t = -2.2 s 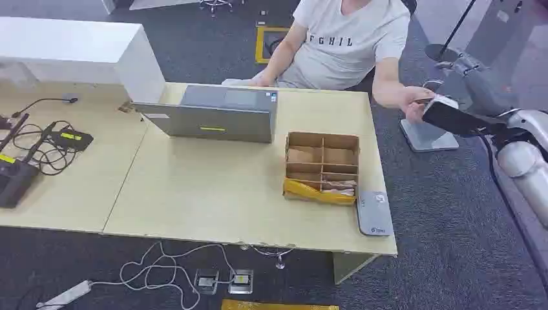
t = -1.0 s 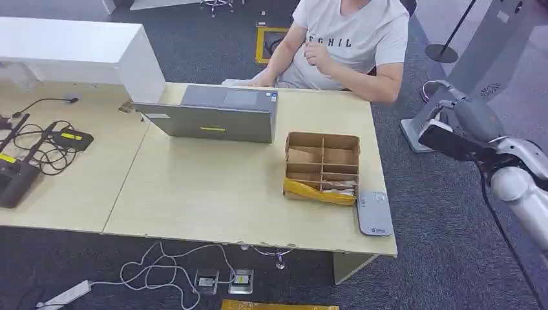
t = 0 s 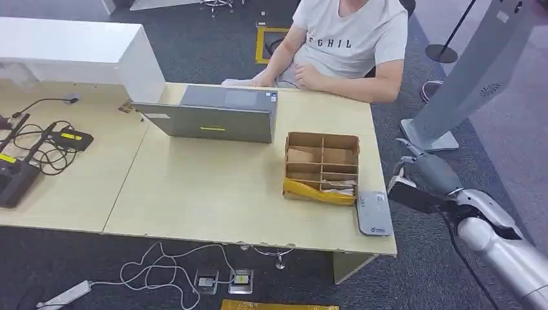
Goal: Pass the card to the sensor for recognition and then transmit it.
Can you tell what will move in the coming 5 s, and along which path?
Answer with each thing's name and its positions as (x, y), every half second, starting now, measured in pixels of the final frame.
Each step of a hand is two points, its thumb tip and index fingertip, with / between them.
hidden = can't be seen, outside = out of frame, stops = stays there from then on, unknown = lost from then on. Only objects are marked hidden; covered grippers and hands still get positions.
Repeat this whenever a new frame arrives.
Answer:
small yellow card: (401, 174) (384, 192) (384, 198) (391, 203) (400, 184) (410, 159) (421, 138) (416, 92) (366, 99) (350, 99) (325, 71)
robot hand: (403, 175)/(396, 171) (386, 193)/(379, 190) (389, 200)/(382, 196) (394, 204)/(388, 201) (403, 185)/(396, 181) (412, 160)/(405, 157) (424, 139)/(417, 134) (421, 90)/(415, 84) (371, 97)/(363, 91) (361, 112)/(352, 97) (369, 133)/(359, 85)
human hand on the right: (296, 67)/(295, 74) (296, 67)/(295, 74) (296, 67)/(295, 74) (296, 67)/(295, 74) (297, 65)/(296, 73) (299, 63)/(297, 71) (319, 57)/(315, 67) (369, 78)/(377, 75) (354, 94)/(339, 93) (347, 96)/(335, 101) (329, 69)/(319, 77)

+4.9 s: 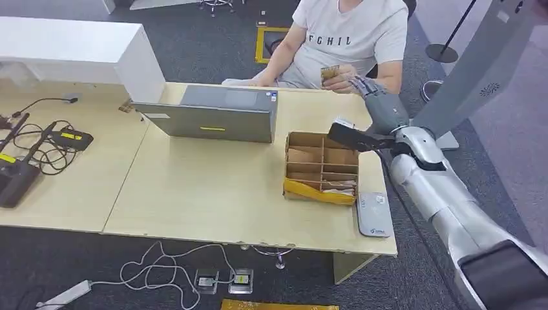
small yellow card: (330, 73) (301, 66) (295, 78) hidden hidden hidden hidden hidden hidden hidden hidden
robot hand: (364, 130)/(352, 81) (387, 146)/(385, 101) (407, 184)/(397, 124) (380, 204)/(373, 150) (353, 203)/(353, 157) (341, 204)/(341, 158) (329, 206)/(329, 159) (330, 202)/(330, 153) (330, 198)/(330, 149) stops
human hand on the right: (335, 70)/(324, 82) (304, 65)/(299, 57) (298, 74)/(294, 78) (298, 75)/(291, 78) (299, 76)/(293, 82) (298, 81)/(292, 94) (298, 86)/(291, 105) (297, 88)/(291, 106) stops

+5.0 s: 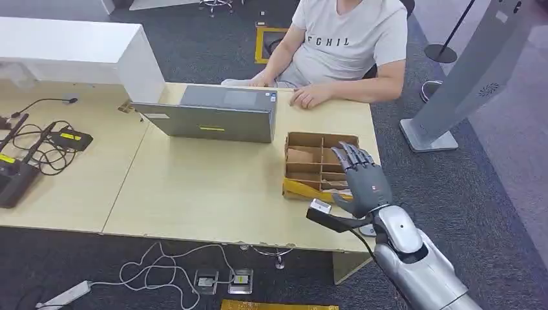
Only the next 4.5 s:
small pale card: (337, 183) (337, 183) (337, 183) (337, 183) (337, 183) (337, 182) (338, 172) (345, 138) (356, 108) (362, 91)
robot hand: (333, 195)/(331, 148) (335, 196)/(333, 149) (336, 196)/(335, 149) (338, 194)/(336, 153) (338, 190)/(338, 162) (339, 186)/(339, 170) (338, 176)/(338, 167) (347, 143)/(343, 134) (358, 114)/(355, 103) (366, 96)/(362, 85)
human hand on the right: (295, 91)/(290, 104) (295, 91)/(290, 105) (295, 91)/(290, 105) (295, 92)/(289, 105) (295, 92)/(289, 105) (295, 92)/(289, 105) (295, 91)/(290, 105) (301, 87)/(297, 98) (330, 83)/(325, 81) (348, 81)/(342, 70)

